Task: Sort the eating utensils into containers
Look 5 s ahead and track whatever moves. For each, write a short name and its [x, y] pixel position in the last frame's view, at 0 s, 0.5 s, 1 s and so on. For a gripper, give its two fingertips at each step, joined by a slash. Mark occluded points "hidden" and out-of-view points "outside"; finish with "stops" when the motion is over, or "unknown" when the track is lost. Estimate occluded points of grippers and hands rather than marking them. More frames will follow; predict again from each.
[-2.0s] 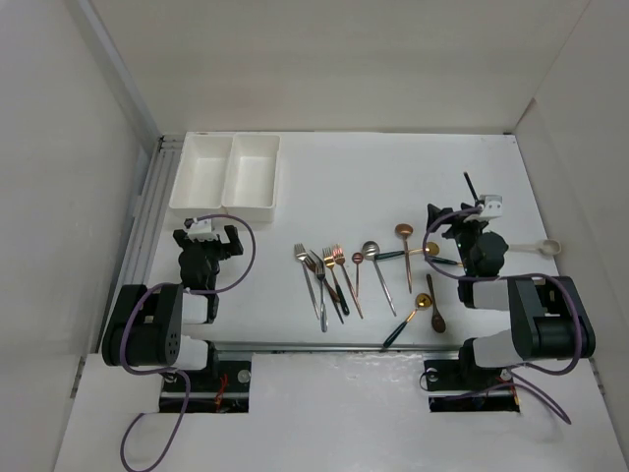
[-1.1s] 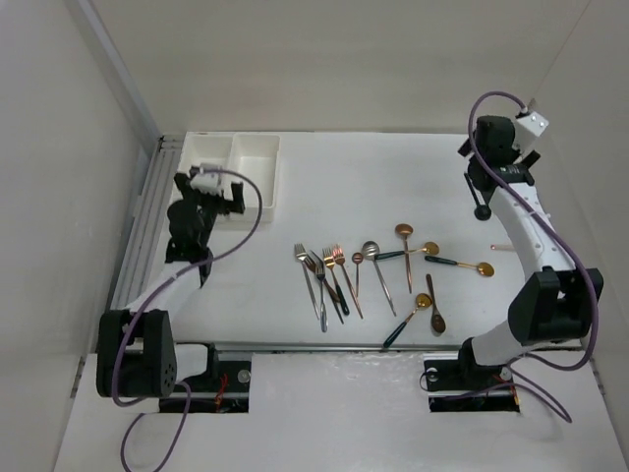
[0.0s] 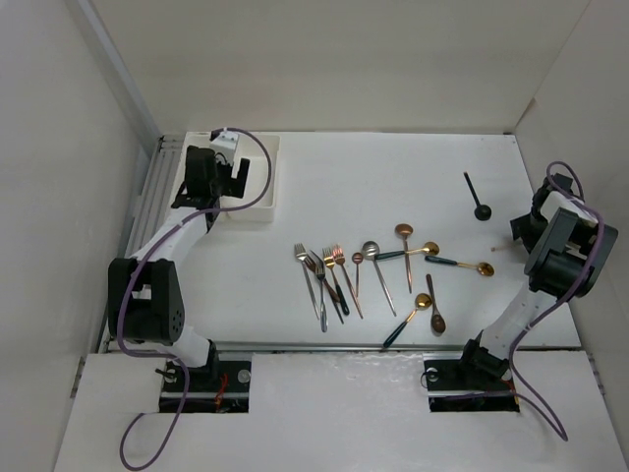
beige spoon: [527, 246] [527, 242] [522, 236] [523, 235] [523, 235] [523, 235] [522, 235] [521, 236] [515, 237] [505, 235] [492, 227]
robot's left gripper: [202, 170]/[238, 179] [216, 160]/[250, 171] [240, 167]/[269, 183] [242, 171]/[271, 187] stops
robot's right gripper: [518, 241]/[531, 263] [509, 238]/[509, 238] [509, 216]/[526, 237] [529, 245]/[545, 270] [535, 237]/[551, 260] [538, 235]/[554, 254] [538, 237]/[555, 253] [541, 240]/[552, 250] [533, 240]/[545, 250] [523, 235]/[535, 245] [510, 224]/[523, 233]

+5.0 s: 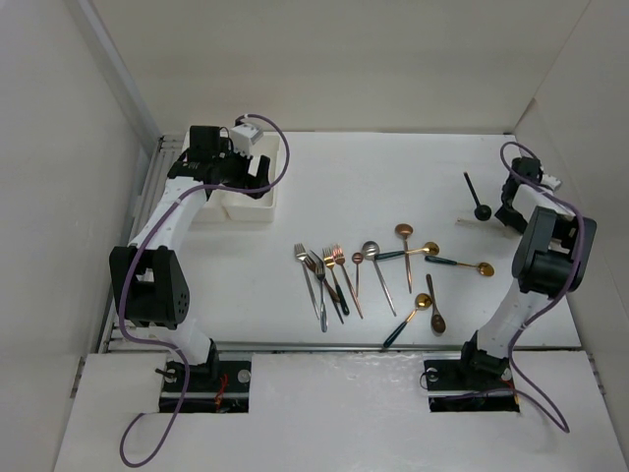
beige spoon: [491, 227] [465, 172] [346, 146] [337, 148] [332, 151] hidden [220, 173] stops
robot's left gripper: [243, 174]/[270, 188] [247, 163]/[272, 184] [294, 154]/[310, 185] [308, 165]/[322, 188] [307, 173]/[310, 175] [211, 158]/[214, 158] [211, 180]/[214, 180] [203, 179]/[223, 181] [163, 151]/[199, 149] [151, 135]/[189, 129] [156, 142]/[193, 136]
robot's right gripper: [510, 224]/[523, 232] [483, 163]/[498, 169] [358, 129]/[375, 130] [332, 140]/[349, 140] [327, 144]/[351, 145] [448, 133]/[474, 150] [476, 186]/[500, 205] [479, 198]/[503, 214] [478, 214]/[493, 224] [478, 213]/[500, 226] [486, 194]/[502, 213]

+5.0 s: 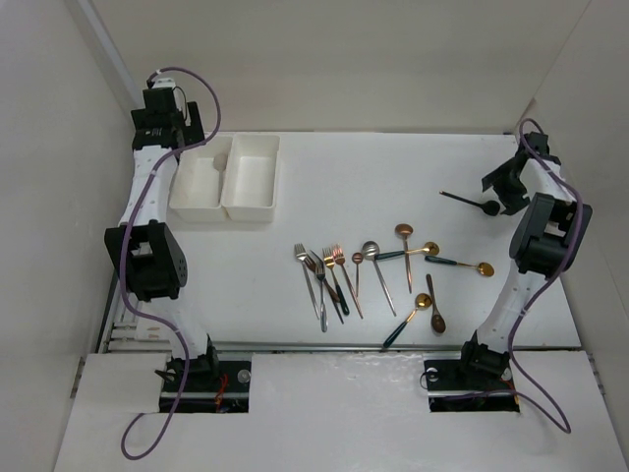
black spoon: [472, 203] [472, 203] [472, 203] [462, 195] [409, 171] hidden hidden hidden hidden hidden hidden
robot's left gripper: [156, 144]/[194, 138] [158, 154]/[195, 147] [159, 152]/[194, 146] [213, 159]/[241, 171] [321, 145]/[331, 185] [355, 172]/[365, 206] [348, 168]/[360, 199] [335, 159]/[348, 195] [337, 170]/[344, 194] [335, 162]/[344, 188] [335, 163]/[339, 176]
robot's right gripper: [486, 192]/[503, 212] [489, 198]/[502, 217] [492, 203]/[499, 215] [488, 197]/[498, 207] [434, 154]/[448, 162] [385, 155]/[400, 161] [376, 154]/[391, 160] [371, 157]/[386, 163] stops

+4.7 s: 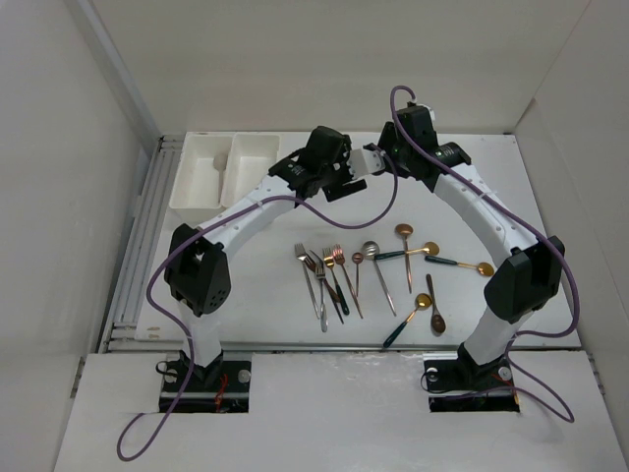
robot's left gripper: [333, 158]/[342, 185] [337, 170]/[338, 173] [334, 169]/[340, 186] [332, 162]/[341, 188] [332, 162]/[341, 190] [303, 170]/[316, 199] [316, 163]/[328, 191] [319, 172]/[320, 174] [301, 157]/[302, 159] [211, 155]/[214, 156] [207, 176]/[219, 177]
robot's right gripper: [370, 160]/[384, 165] [368, 160]/[382, 166] [366, 161]/[380, 166] [366, 161]/[379, 166] [364, 165]/[377, 171] [364, 152]/[377, 158] [363, 152]/[375, 158] [365, 156]/[365, 156] [366, 149]/[380, 156] [396, 180]/[422, 192] [396, 212]/[419, 220]

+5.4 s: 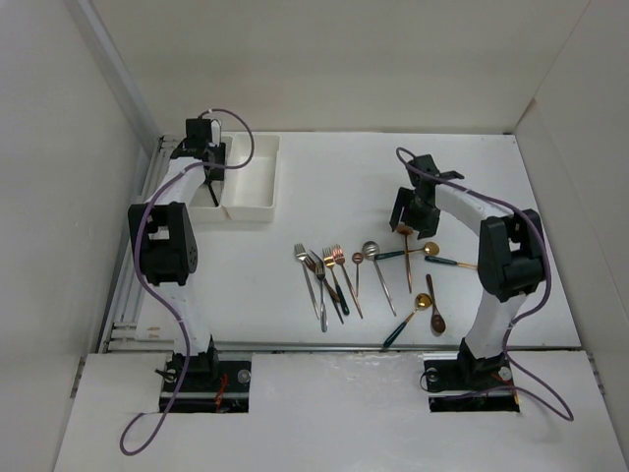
long copper spoon: [406, 255] [403, 251] [401, 219] [380, 167] [317, 187] [306, 178] [280, 164] [223, 157] [208, 166] [217, 179] [217, 179]
gold spoon with green handle: [409, 252] [405, 248] [398, 234] [377, 241] stops
robot's left gripper: [199, 174]/[214, 175] [148, 102]/[190, 92] [189, 109]/[228, 110] [270, 178]/[298, 192] [288, 177]/[311, 191] [293, 190]/[308, 199] [285, 188]/[288, 189] [216, 164]/[219, 165] [199, 175]/[211, 176] [185, 168]/[218, 170] [198, 139]/[223, 140]
robot's right gripper: [394, 231]/[417, 238] [403, 240]/[409, 241] [406, 208]/[406, 208] [390, 154]/[390, 154] [322, 174]/[322, 174] [309, 164]/[309, 164] [294, 160]/[312, 173] [352, 190]/[377, 197] [370, 223]/[385, 227] [378, 240]/[391, 243] [383, 241]/[383, 241]

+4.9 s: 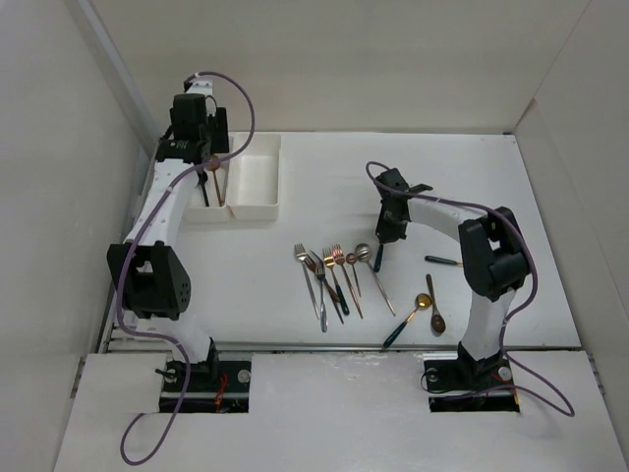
gold spoon with green handle: [381, 243] [364, 192] [325, 152] [308, 161] [273, 165] [211, 184] stops
gold spoon with green handle: [460, 265] [460, 265] [460, 265] [460, 265] [460, 265] [460, 265] [460, 266] [460, 270] [460, 273] [444, 255] [401, 204]
dark wooden spoon: [435, 306] [435, 306] [435, 306] [435, 306] [435, 306] [435, 306] [435, 306] [435, 306] [435, 306] [437, 309] [441, 317]
robot's left gripper: [194, 140]/[220, 140] [293, 172]/[316, 191] [312, 176]/[330, 194] [314, 179]/[317, 181] [250, 164]/[254, 165] [204, 187]/[208, 188] [199, 184]/[216, 187] [193, 171]/[221, 174] [197, 160]/[227, 164] [200, 163]/[231, 167] [235, 150]/[261, 159]
robot's right gripper: [382, 241]/[382, 241] [378, 166]/[378, 166] [321, 153]/[321, 153] [312, 164]/[312, 164] [368, 162]/[392, 181] [447, 227]/[462, 255] [441, 236]/[454, 262] [446, 245]/[458, 267] [449, 260]/[463, 282] [446, 263]/[446, 263] [438, 215]/[439, 215]

